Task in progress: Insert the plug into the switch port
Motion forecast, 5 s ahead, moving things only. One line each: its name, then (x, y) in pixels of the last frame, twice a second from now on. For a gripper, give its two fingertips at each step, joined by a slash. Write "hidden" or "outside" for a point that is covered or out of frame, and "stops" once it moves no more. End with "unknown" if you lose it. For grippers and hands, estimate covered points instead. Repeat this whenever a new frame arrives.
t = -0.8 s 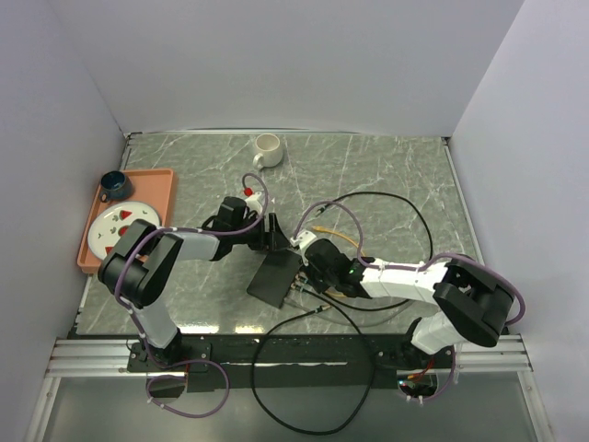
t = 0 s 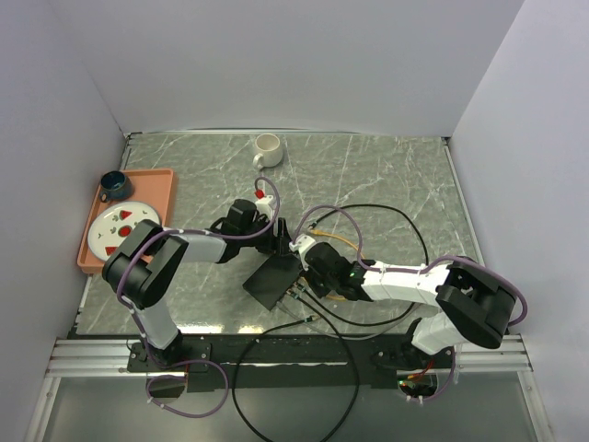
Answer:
black network switch: (274, 280) (274, 281) (274, 281) (273, 280) (270, 280) (266, 280) (262, 279) (259, 279) (256, 283) (253, 288) (248, 282)
yellow ethernet cable: (333, 263) (333, 264) (333, 265) (331, 265) (330, 265) (328, 264) (326, 263) (324, 263) (319, 259) (314, 255) (311, 252)
black ethernet cable: (364, 265) (364, 265) (364, 265) (364, 266) (362, 266) (360, 265) (358, 264) (355, 263) (348, 252) (339, 236) (334, 234)
long black ethernet cable: (296, 372) (296, 372) (296, 372) (295, 372) (293, 371) (294, 370) (293, 369) (292, 368) (302, 361) (316, 353) (314, 353)
grey ethernet cable: (348, 328) (348, 328) (348, 328) (348, 329) (348, 330) (348, 330) (347, 328) (345, 327) (340, 316) (334, 301) (327, 301)
robot's left gripper: (284, 247)/(298, 251) (284, 248)/(298, 251) (284, 249)/(297, 252) (284, 248)/(298, 252) (281, 248)/(295, 250) (275, 247)/(289, 249) (273, 247)/(287, 248) (265, 246)/(285, 246) (245, 254)/(272, 251) (236, 261)/(264, 256) (231, 265)/(259, 258)
robot's right gripper: (310, 284)/(310, 284) (311, 284)/(311, 284) (310, 285)/(310, 285) (309, 284)/(309, 284) (307, 281)/(307, 281) (303, 278)/(303, 278) (299, 279)/(299, 279) (296, 275)/(296, 275) (287, 268)/(287, 268) (283, 268)/(283, 268) (277, 263)/(279, 261)

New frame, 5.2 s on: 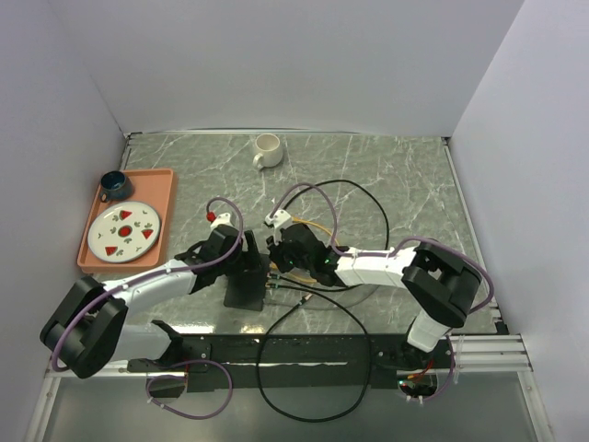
robot's left gripper: (233, 265)/(261, 259) (235, 261)/(262, 255) (238, 255)/(265, 250) (241, 252)/(267, 248) (245, 251)/(270, 247) (248, 249)/(272, 247) (252, 249)/(273, 249) (253, 249)/(274, 249) (247, 250)/(274, 248) (239, 247)/(266, 242) (228, 219)/(256, 216)
robot's right gripper: (270, 257)/(273, 255) (272, 262)/(282, 253) (281, 268)/(288, 262) (284, 268)/(286, 267) (282, 270)/(287, 266) (286, 269)/(286, 269) (287, 269)/(287, 269) (288, 269)/(288, 269) (285, 270)/(287, 268) (278, 269)/(290, 259) (276, 247)/(302, 229)

